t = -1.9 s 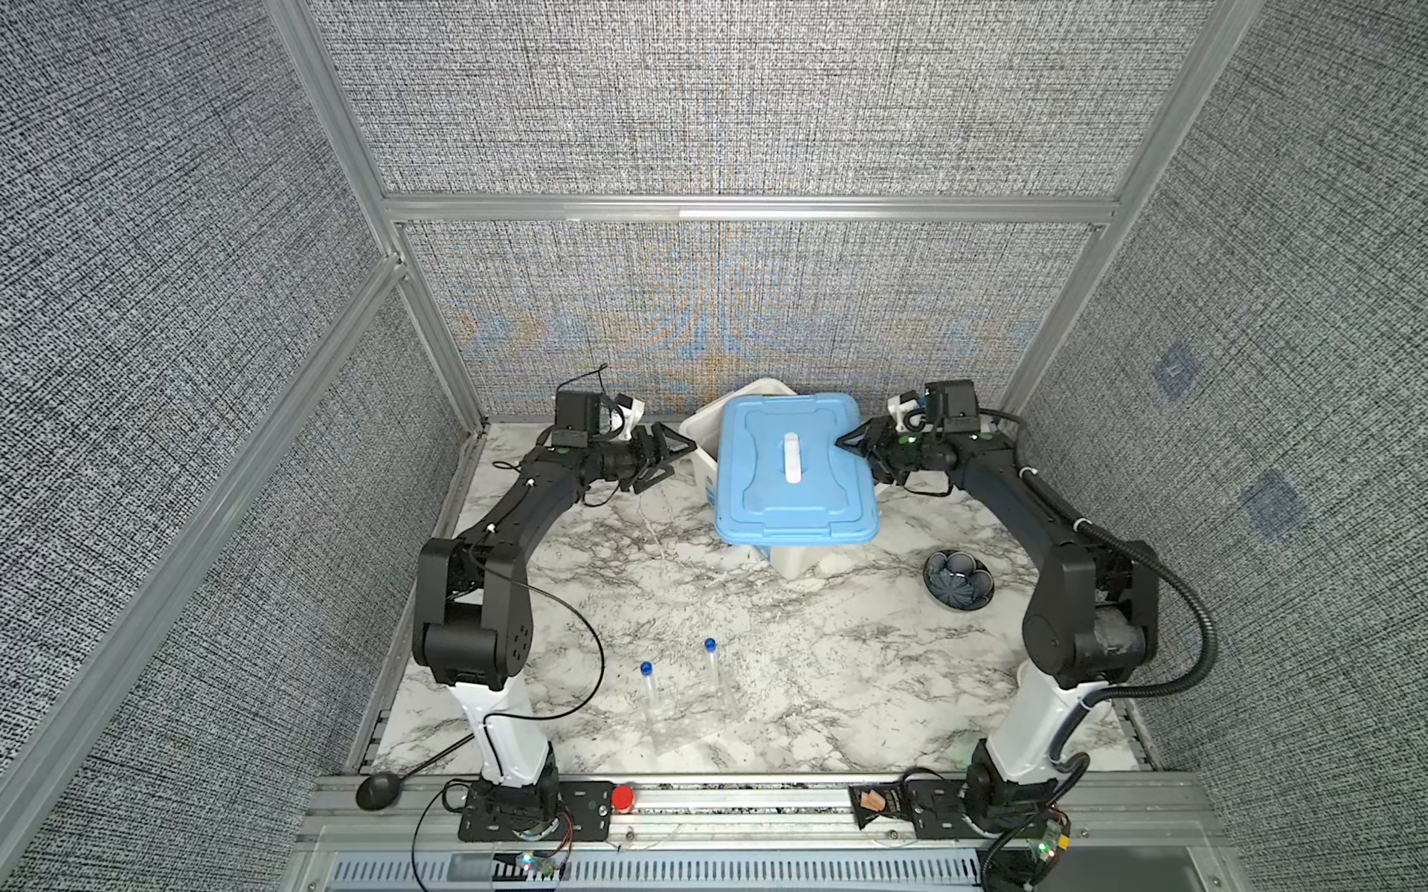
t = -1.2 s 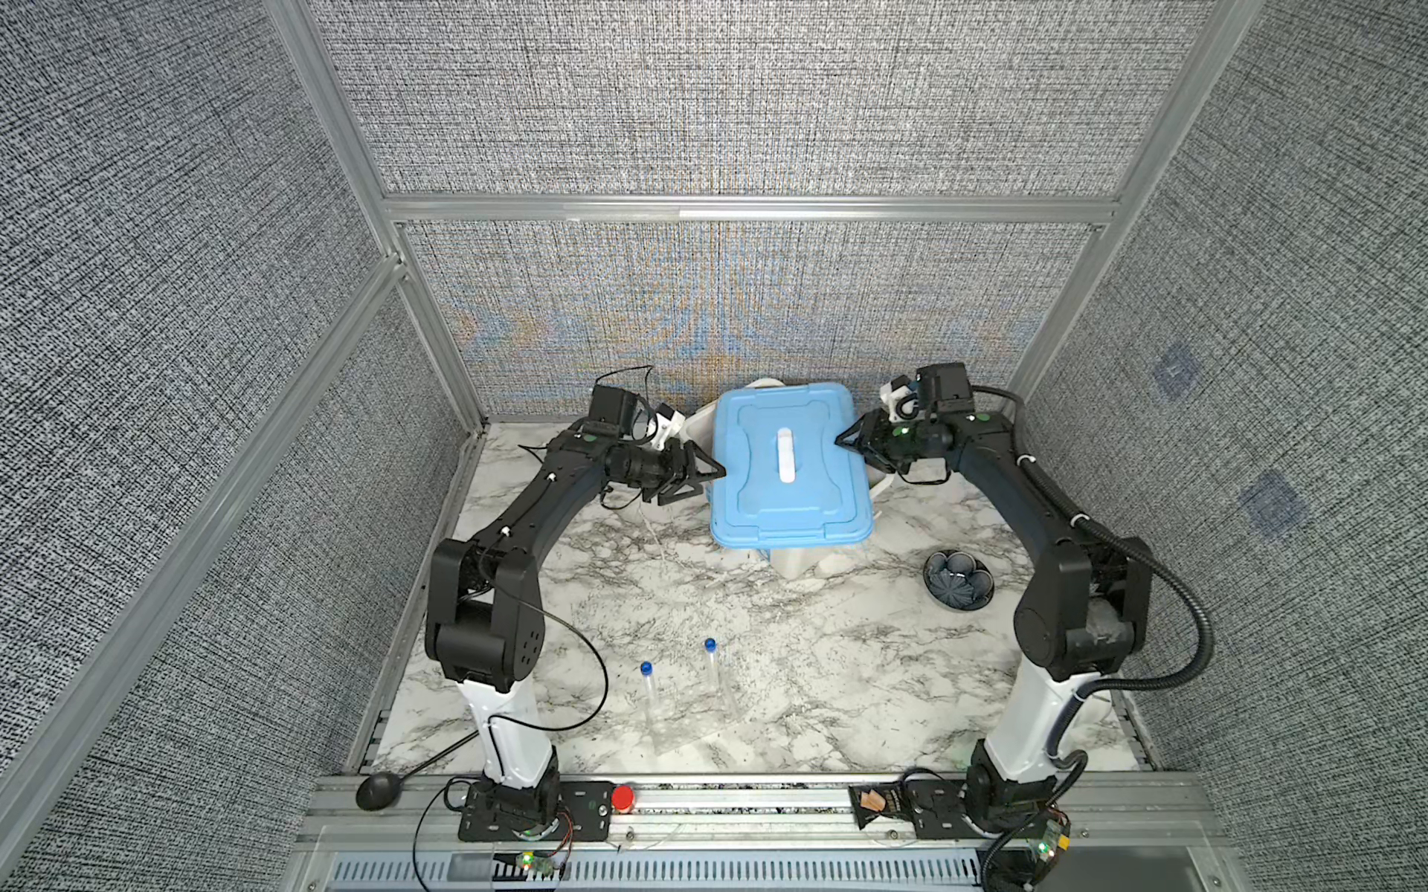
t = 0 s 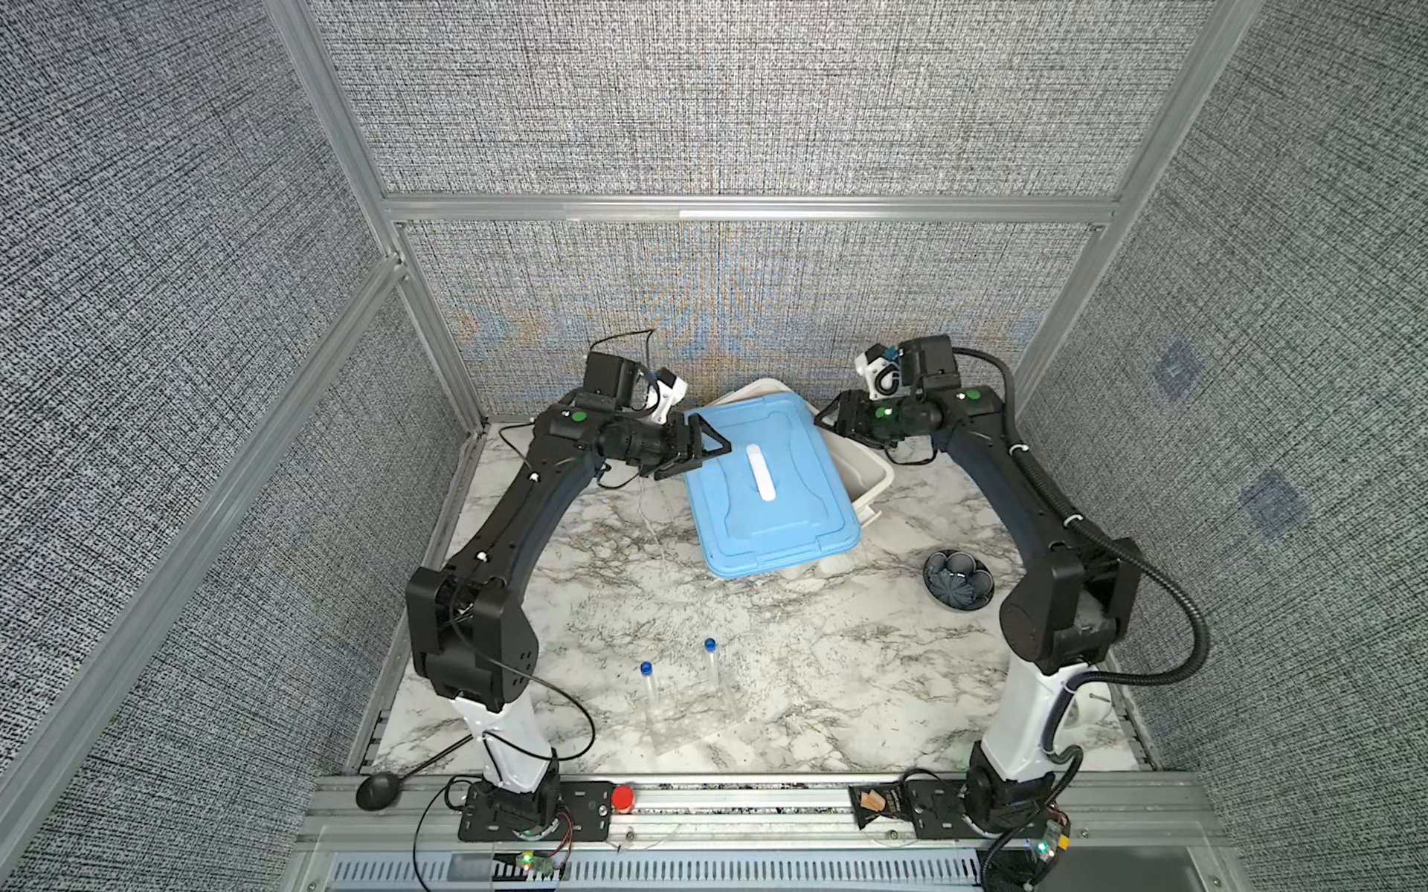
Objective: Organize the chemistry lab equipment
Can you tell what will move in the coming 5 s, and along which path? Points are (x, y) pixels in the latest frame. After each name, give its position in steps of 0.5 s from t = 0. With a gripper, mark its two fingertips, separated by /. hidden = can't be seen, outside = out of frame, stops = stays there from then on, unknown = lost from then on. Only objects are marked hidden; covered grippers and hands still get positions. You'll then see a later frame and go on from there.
blue lid with white handle: (770, 484) (768, 482) (773, 471) (776, 453) (785, 459) stops
robot's left gripper: (702, 461)/(729, 448) (683, 507)/(713, 492) (710, 503)/(731, 490) (728, 485)/(749, 473) (730, 495)/(750, 476) (720, 504)/(744, 480) (741, 510)/(766, 494) (742, 522)/(768, 507) (728, 512)/(759, 496) (704, 491)/(734, 473) (672, 463)/(701, 447)
robot's right gripper: (817, 420)/(840, 429) (812, 457)/(839, 466) (818, 449)/(834, 455) (825, 433)/(841, 438) (839, 420)/(856, 426) (853, 449)/(878, 451) (859, 467)/(892, 463) (857, 465)/(875, 461) (865, 461)/(875, 456) (869, 454)/(878, 448) (859, 448)/(872, 441)

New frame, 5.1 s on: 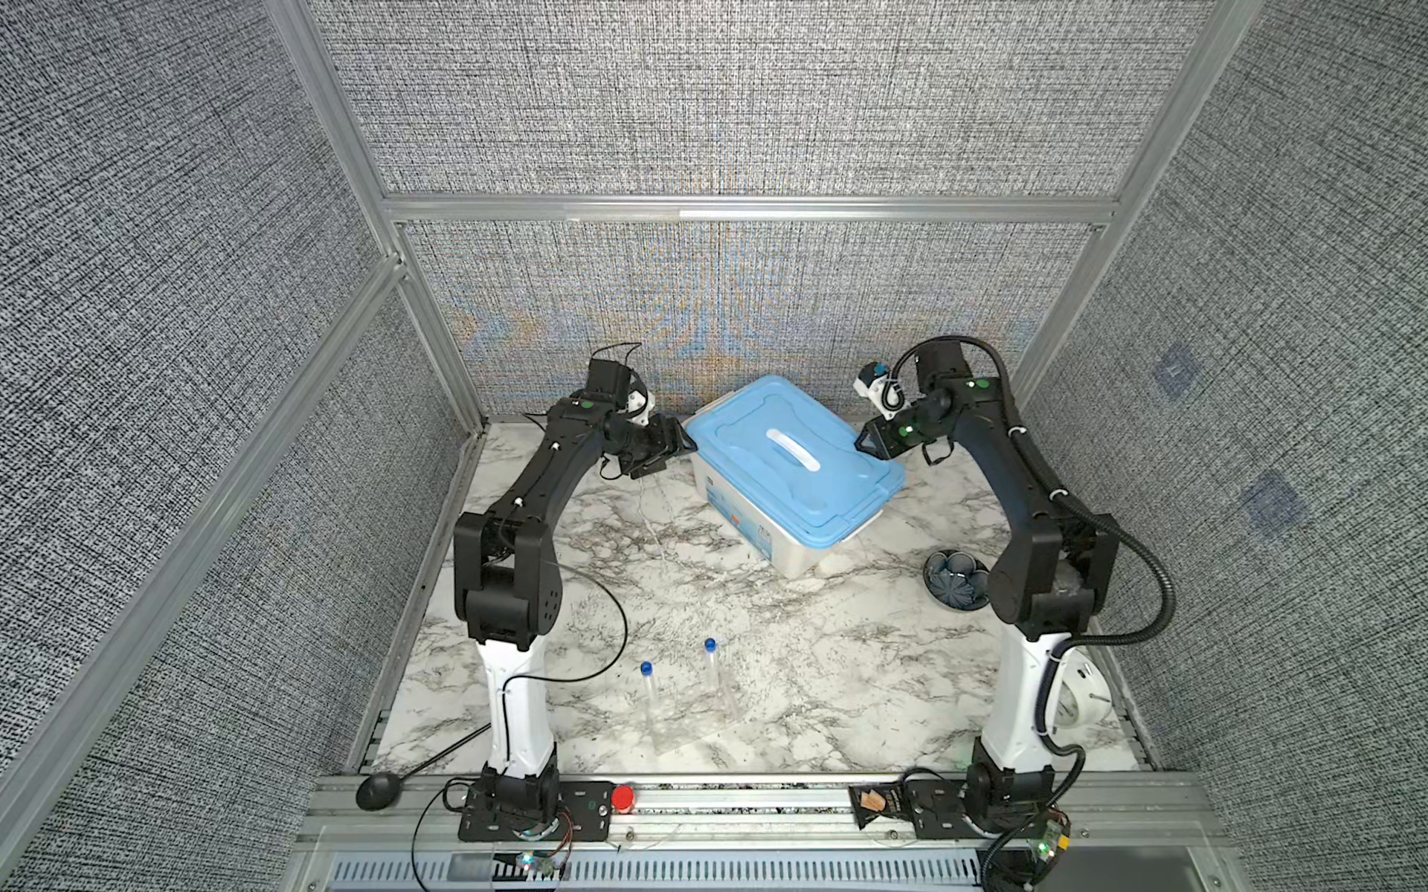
blue lid with white handle: (792, 459) (790, 459) (785, 459) (783, 459) (782, 462) (779, 467) (764, 479) (743, 475) (721, 477) (707, 477) (707, 477)
white plastic storage box: (785, 486) (785, 486) (783, 488) (783, 488) (782, 491) (779, 496) (764, 506) (743, 502) (721, 503) (707, 504) (707, 504)
robot's left gripper: (667, 463)/(695, 446) (663, 449)/(690, 433) (656, 438)/(686, 422) (661, 425)/(697, 410) (691, 426)/(718, 420) (682, 456)/(709, 451) (665, 512)/(694, 503) (655, 533)/(687, 520) (622, 543)/(657, 520) (584, 524)/(611, 488) (588, 494)/(613, 462)
robot's right gripper: (857, 448)/(871, 441) (849, 442)/(862, 438) (844, 429)/(872, 429) (878, 461)/(911, 483) (862, 470)/(889, 497) (857, 467)/(879, 488) (840, 460)/(865, 474) (811, 451)/(835, 459) (784, 448)/(806, 451) (775, 451)/(800, 450) (793, 428)/(835, 435)

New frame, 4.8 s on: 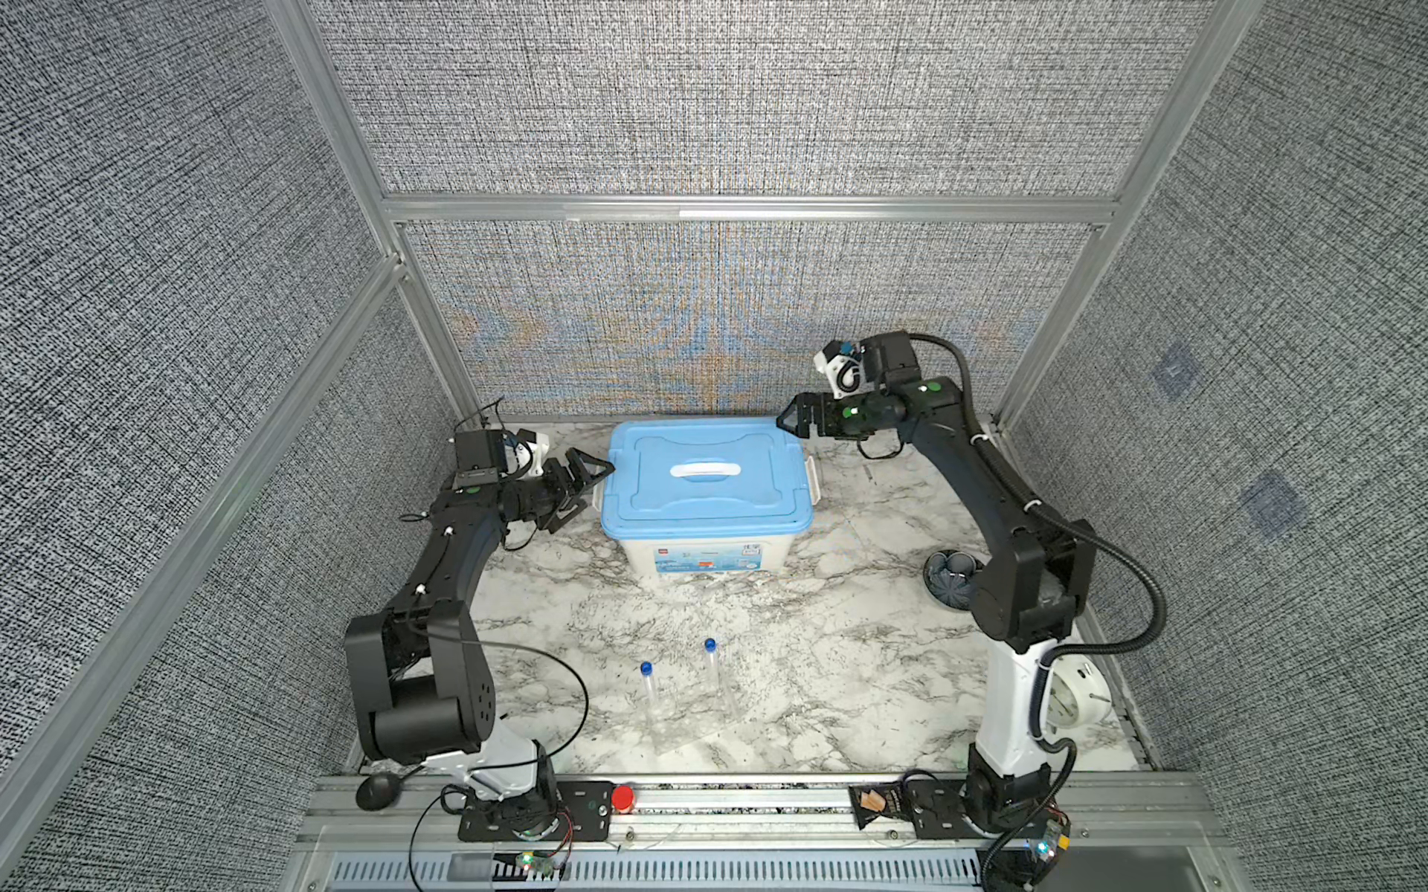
robot's left gripper: (587, 502)/(612, 468) (591, 495)/(616, 465) (607, 482)/(628, 457) (610, 482)/(639, 468) (606, 480)/(636, 469) (604, 477)/(631, 467) (610, 476)/(634, 470) (612, 476)/(636, 471) (611, 456)/(637, 445) (550, 445)/(591, 426) (481, 532)/(533, 497)
robot's right gripper: (779, 423)/(820, 425) (791, 463)/(829, 480) (788, 464)/(811, 483) (795, 467)/(817, 479) (798, 473)/(821, 483) (794, 476)/(818, 484) (792, 482)/(815, 487) (791, 483)/(814, 484) (789, 483)/(819, 483) (806, 454)/(860, 451) (876, 511)/(935, 501)

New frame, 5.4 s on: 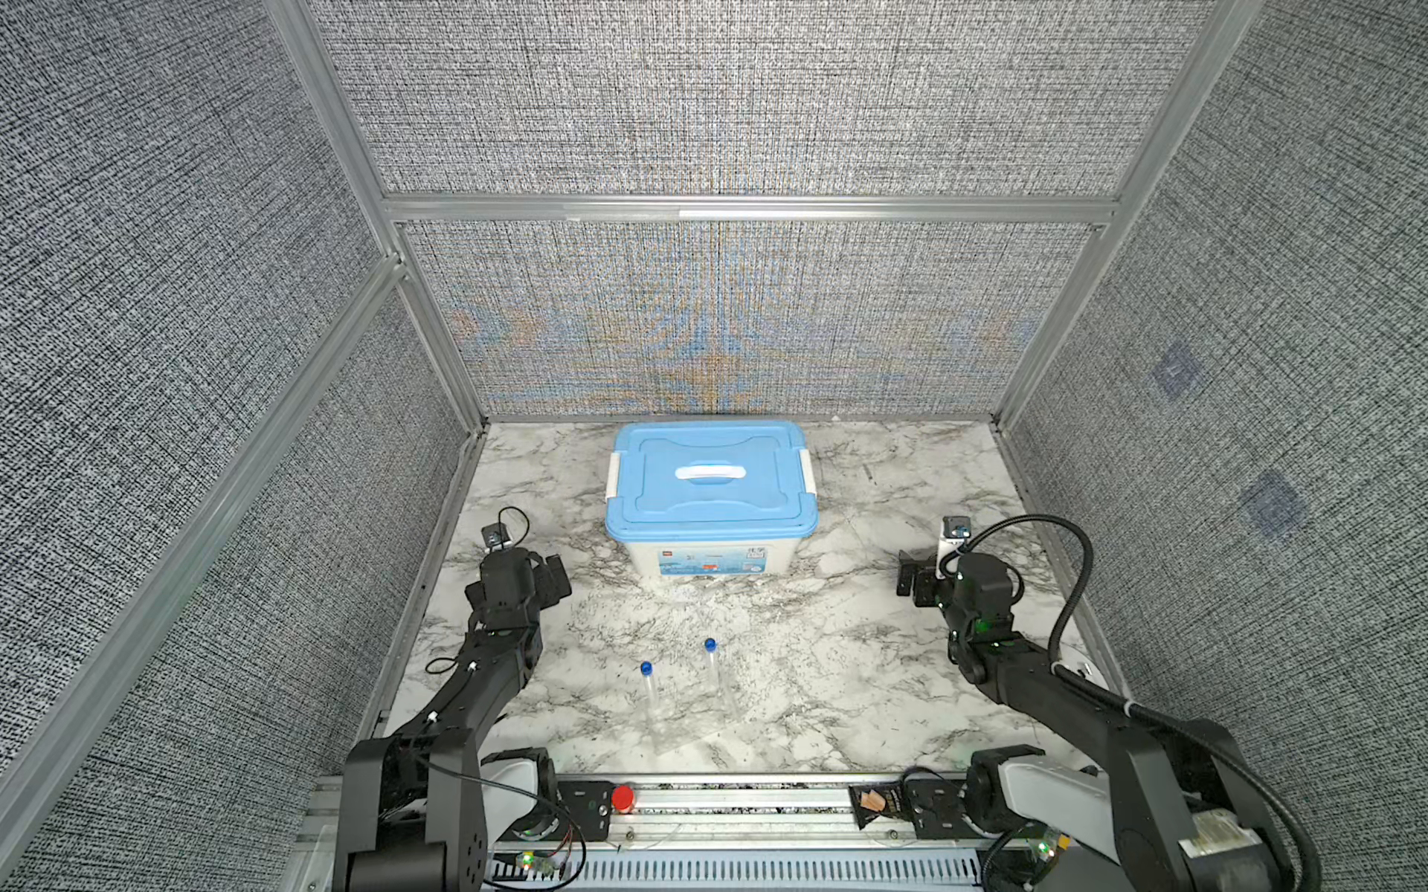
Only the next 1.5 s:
robot's left gripper: (492, 581)/(548, 561) (510, 550)/(566, 541) stops

